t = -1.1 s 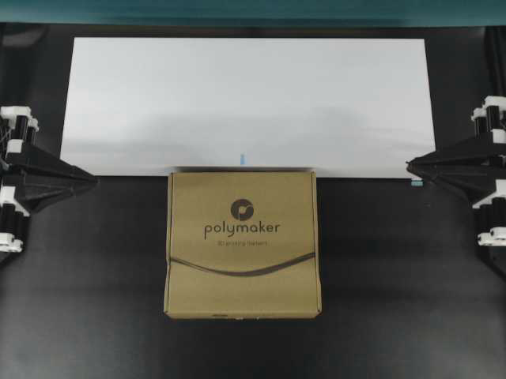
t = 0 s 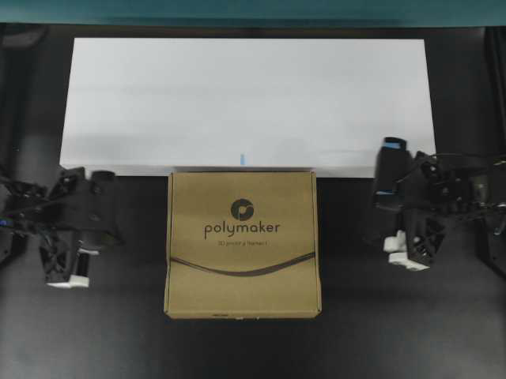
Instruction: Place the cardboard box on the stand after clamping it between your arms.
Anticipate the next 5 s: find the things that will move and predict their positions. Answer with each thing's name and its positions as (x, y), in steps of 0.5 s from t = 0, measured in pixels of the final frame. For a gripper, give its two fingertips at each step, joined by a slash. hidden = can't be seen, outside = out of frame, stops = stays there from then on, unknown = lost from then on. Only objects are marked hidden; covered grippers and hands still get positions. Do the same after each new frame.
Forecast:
brown cardboard box: (243, 245) (243, 245) (242, 245) (241, 241) (243, 218) (245, 195) (247, 166) (248, 139) (251, 116) (253, 104) (254, 100)
robot's left gripper: (135, 238)/(134, 245) (165, 232)/(161, 278) (184, 237)/(182, 283) (187, 237)/(184, 283) (192, 229)/(186, 277) (182, 168)/(181, 220) (183, 143)/(182, 195) (182, 109)/(184, 159) (188, 86)/(194, 133) (186, 69)/(194, 115) (186, 70)/(193, 115)
robot's right gripper: (359, 248)/(362, 208) (339, 287)/(337, 238) (311, 291)/(310, 243) (302, 289)/(300, 241) (305, 289)/(302, 240) (317, 246)/(316, 191) (320, 223)/(319, 168) (312, 194)/(312, 141) (311, 163)/(312, 113) (313, 149)/(316, 100) (317, 139)/(321, 91)

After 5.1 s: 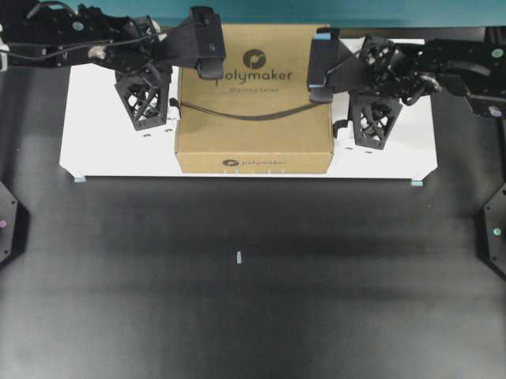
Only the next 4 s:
robot's left gripper: (186, 70)/(193, 115) (182, 62)/(190, 107) (132, 36)/(144, 88) (88, 83)/(96, 143) (37, 121)/(32, 190) (43, 139)/(35, 203) (54, 150)/(46, 211) (53, 146)/(44, 209) (48, 142)/(39, 206)
robot's right gripper: (317, 136)/(322, 88) (327, 123)/(336, 76) (358, 143)/(368, 90) (423, 166)/(430, 104) (469, 206)/(463, 143) (470, 213)/(461, 150) (461, 221)/(452, 160) stops

